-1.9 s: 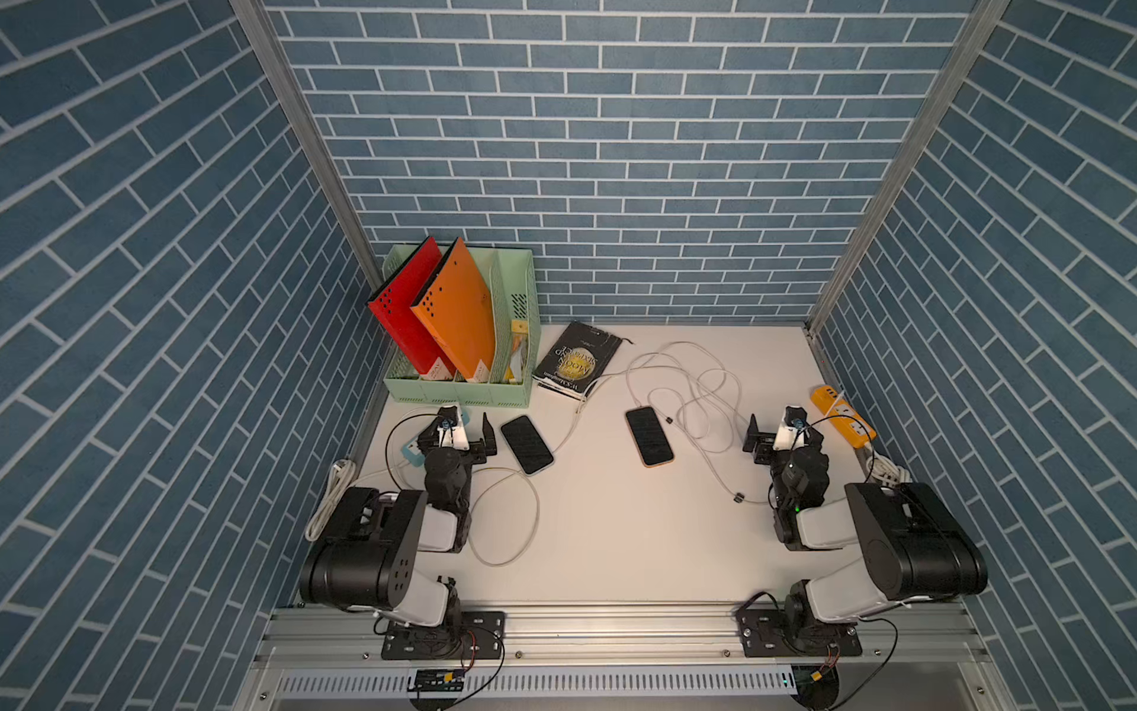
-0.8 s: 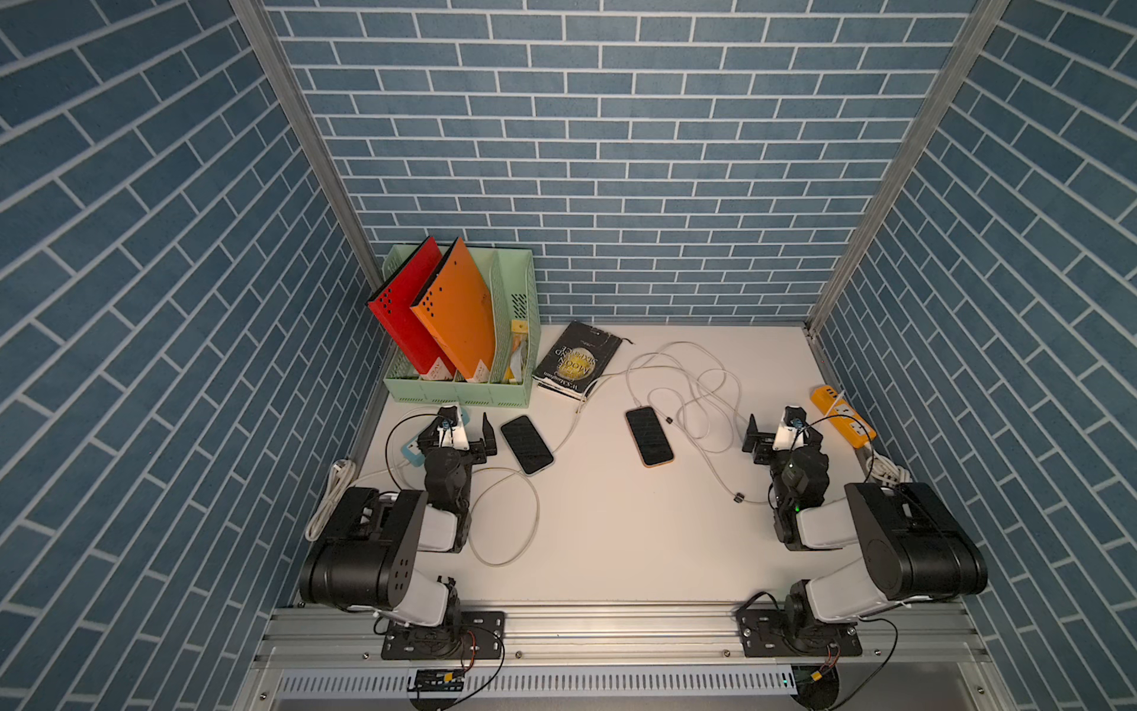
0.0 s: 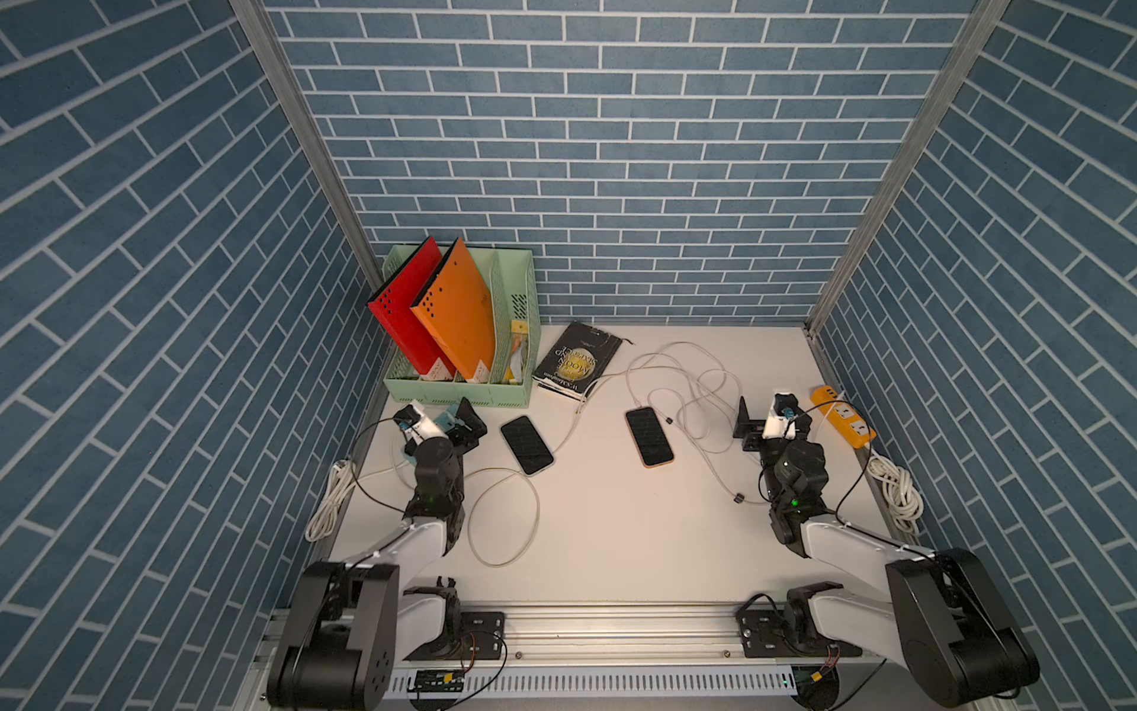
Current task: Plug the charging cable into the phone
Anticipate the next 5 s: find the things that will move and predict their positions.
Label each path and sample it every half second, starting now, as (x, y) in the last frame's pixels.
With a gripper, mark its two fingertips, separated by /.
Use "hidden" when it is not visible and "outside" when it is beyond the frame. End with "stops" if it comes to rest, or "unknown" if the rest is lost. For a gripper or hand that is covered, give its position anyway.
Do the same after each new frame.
black phone with pale case: (528, 444) (528, 444) (528, 444) (528, 444) (528, 444) (528, 444) (528, 444) (528, 444) (528, 444) (536, 436) (547, 426)
robot's left gripper: (429, 421)/(467, 399) (476, 423)/(506, 402) (462, 425)/(498, 398) (494, 409)/(527, 395) (542, 413)/(569, 413) (500, 442)/(538, 426) (507, 449)/(545, 430) (507, 451)/(543, 432) (509, 448)/(538, 433) (515, 428)/(545, 410) (532, 424)/(561, 408)
robot's right gripper: (741, 398)/(784, 399) (671, 405)/(706, 392) (672, 411)/(713, 398) (666, 412)/(704, 394) (625, 442)/(654, 416) (642, 433)/(677, 415) (640, 442)/(676, 425) (639, 443)/(675, 427) (639, 443)/(674, 427) (638, 449)/(672, 433) (617, 452)/(642, 435)

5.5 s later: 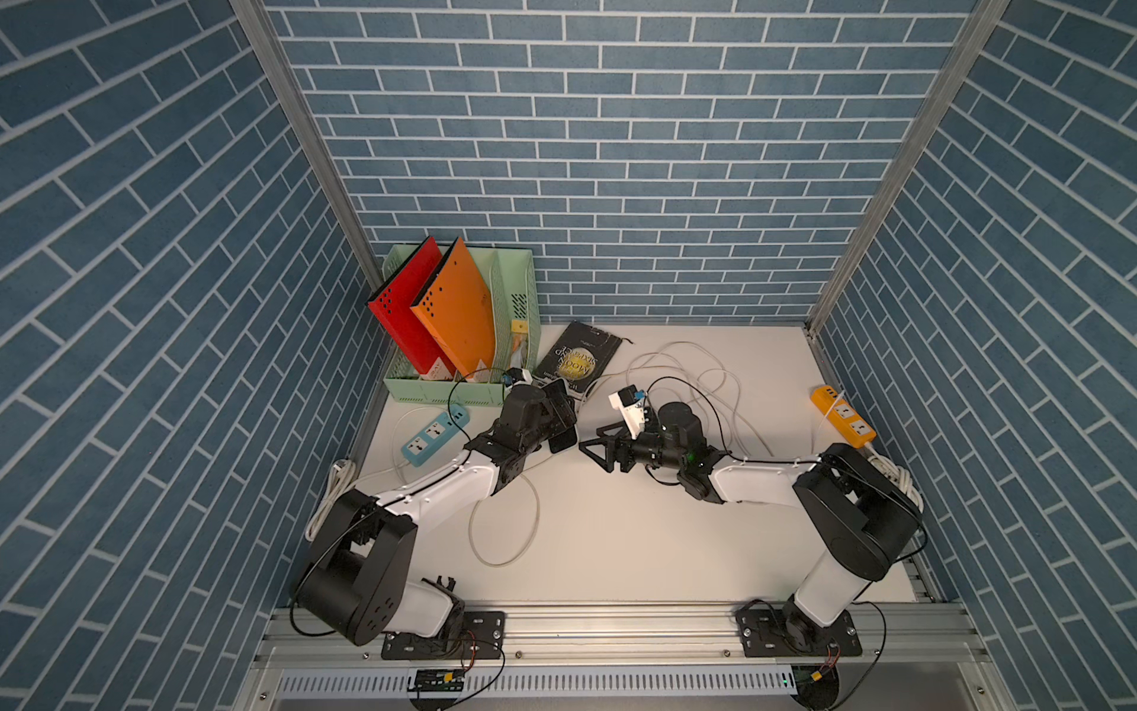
black phone with pale case: (558, 416) (559, 419) (585, 412) (603, 413) (599, 423) (598, 424) (582, 418) (549, 413) (531, 420) stops
robot's left gripper: (545, 414)/(573, 400) (549, 416)/(577, 403) (543, 415)/(579, 401) (557, 410)/(585, 409) (586, 416)/(599, 416) (596, 423)/(604, 422) (593, 418)/(595, 418) (541, 409)/(544, 408) (528, 418)/(532, 416) stops
robot's right gripper: (579, 446)/(596, 433) (563, 433)/(572, 428) (569, 432)/(571, 431) (614, 418)/(614, 418) (609, 437)/(609, 437) (604, 438)/(603, 439) (617, 429)/(616, 432) (640, 373)/(650, 374) (605, 382)/(614, 373) (603, 372)/(612, 364) (611, 370)/(620, 363)

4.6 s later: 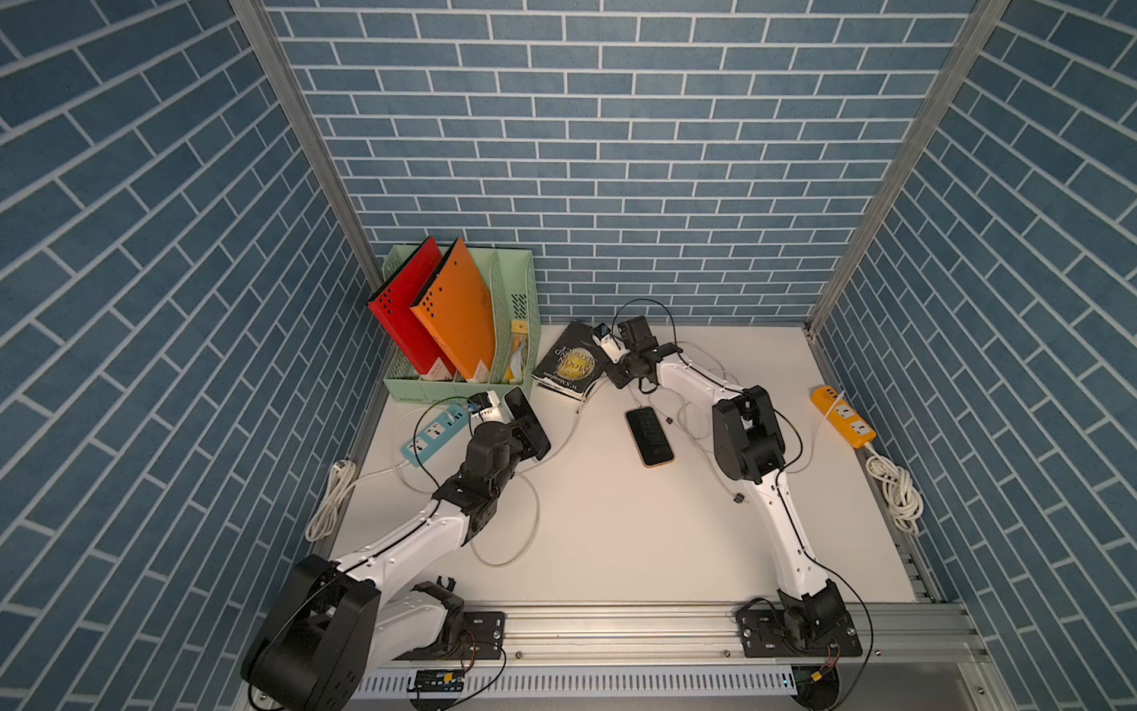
white charging cable: (565, 437) (567, 439) (570, 460) (574, 478) (575, 485) (573, 484) stops
robot's right gripper: (606, 371)/(615, 364) (611, 370)/(619, 363) (600, 394)/(607, 384) (609, 424)/(615, 411) (615, 433)/(620, 417) (616, 446)/(616, 428) (616, 448)/(610, 433) (609, 452)/(601, 438) (599, 457)/(590, 443) (588, 452)/(584, 444) (581, 448)/(580, 446)

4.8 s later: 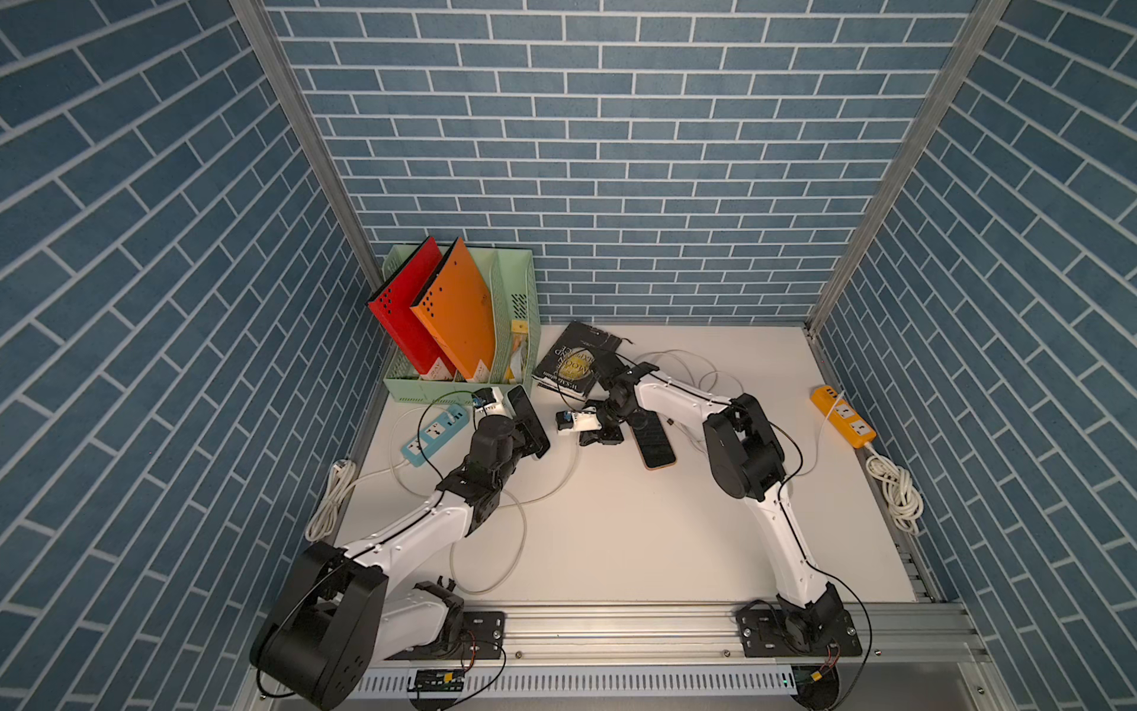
black phone with pale case: (528, 419) (528, 419) (532, 418) (536, 412) (536, 408) (535, 407) (537, 409) (538, 412) (547, 418) (561, 423) (561, 419)
white charging cable: (565, 478) (569, 482) (573, 485) (582, 467) (603, 411) (633, 357) (631, 341) (618, 360) (599, 412) (599, 424) (598, 430)
robot's left gripper: (527, 418)/(531, 416) (526, 418)/(530, 416) (532, 414)/(536, 412) (535, 410)/(538, 410) (537, 403)/(540, 403) (537, 405)/(540, 405) (539, 406)/(542, 406) (538, 411)/(541, 411) (550, 411)/(552, 411) (565, 420)/(566, 420) (561, 416)/(562, 416)
robot's right gripper: (582, 446)/(581, 444) (594, 470)/(594, 467) (604, 459)/(604, 456) (615, 378)/(616, 376) (669, 212)/(671, 210) (717, 159)/(720, 159) (788, 87)/(793, 88) (630, 262)/(633, 261) (618, 432)/(618, 431) (599, 451)/(599, 450) (597, 462)/(597, 461)

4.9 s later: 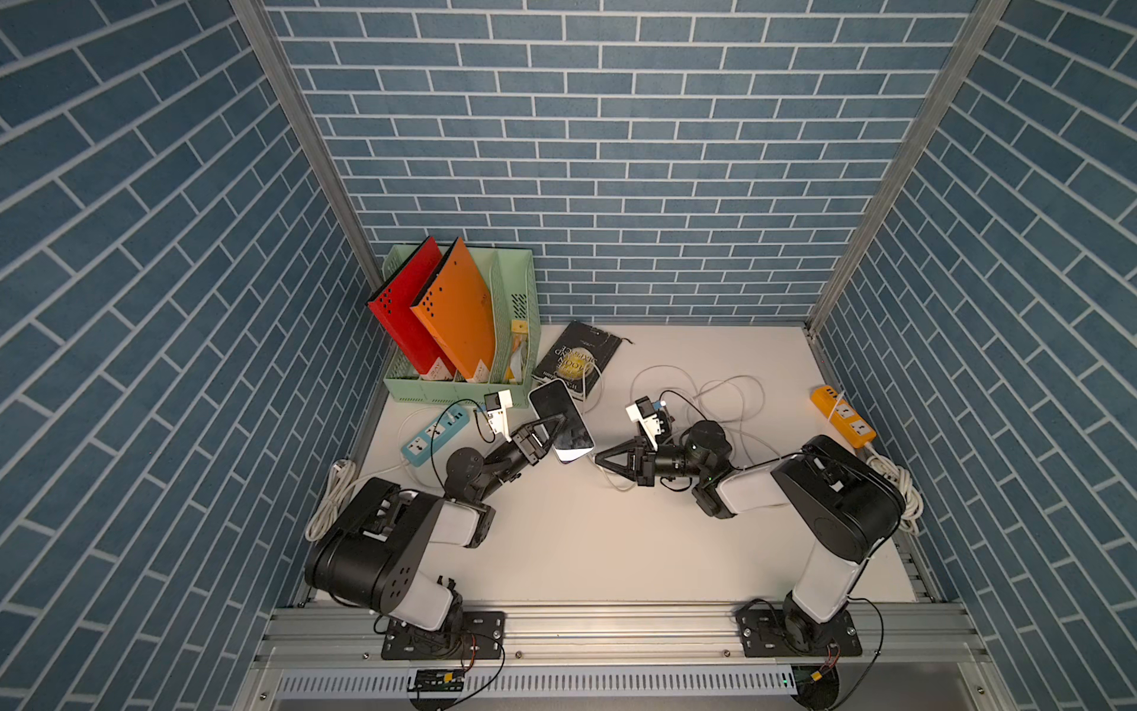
black phone with pale case: (561, 419) (560, 419) (559, 419) (558, 419) (558, 419) (556, 416) (556, 412) (558, 412) (558, 403) (561, 399) (564, 394)
robot's left gripper: (563, 417)/(564, 417) (560, 415)/(561, 415) (560, 416)/(561, 416) (561, 417)/(561, 417) (561, 417)/(562, 417) (560, 414)/(561, 414) (560, 411)/(561, 411) (562, 411)/(563, 410) (561, 403)/(561, 402) (564, 400)/(564, 400) (567, 394)/(567, 394)
robot's right gripper: (596, 460)/(596, 459) (591, 475)/(591, 474) (585, 471)/(585, 471) (583, 465)/(582, 465) (581, 463)/(581, 463) (582, 458)/(581, 458) (582, 455)/(582, 454) (584, 453)/(584, 453) (584, 443)/(583, 443) (585, 439)/(585, 438) (588, 431)/(587, 431)

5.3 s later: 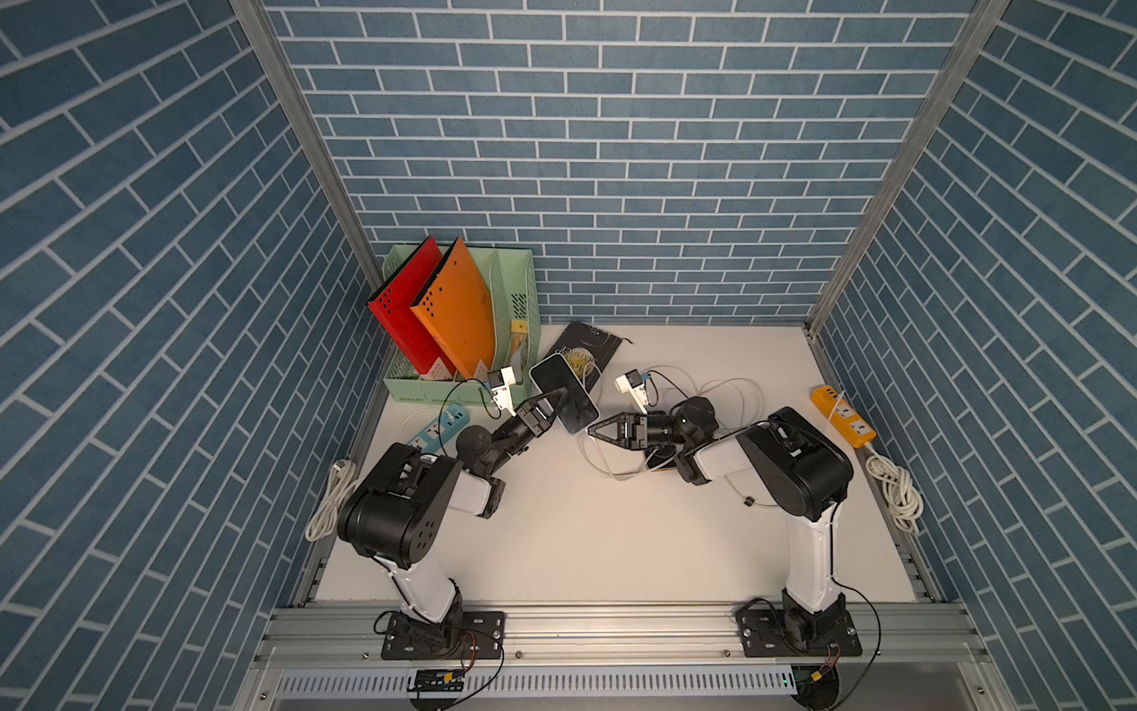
black phone with pale case: (565, 393) (578, 417) (582, 422) (581, 423) (580, 422) (579, 421) (577, 416) (576, 423) (560, 441) (544, 455) (528, 464)
robot's left gripper: (568, 392)/(568, 392) (584, 418)/(585, 417) (584, 418)/(585, 418) (584, 421)/(584, 420) (584, 421)/(584, 420) (583, 420)/(584, 419) (580, 414)/(581, 414) (578, 421)/(579, 420) (561, 438)/(562, 437) (545, 452)/(546, 451) (528, 463)/(531, 461)
robot's right gripper: (590, 428)/(589, 428) (614, 415)/(613, 415) (614, 460)/(613, 459) (601, 474)/(600, 472) (593, 479)/(593, 478) (591, 476)/(590, 475) (591, 467)/(591, 467) (605, 461)/(604, 461) (630, 423)/(636, 421) (652, 428)/(670, 425) (658, 431)/(680, 427)

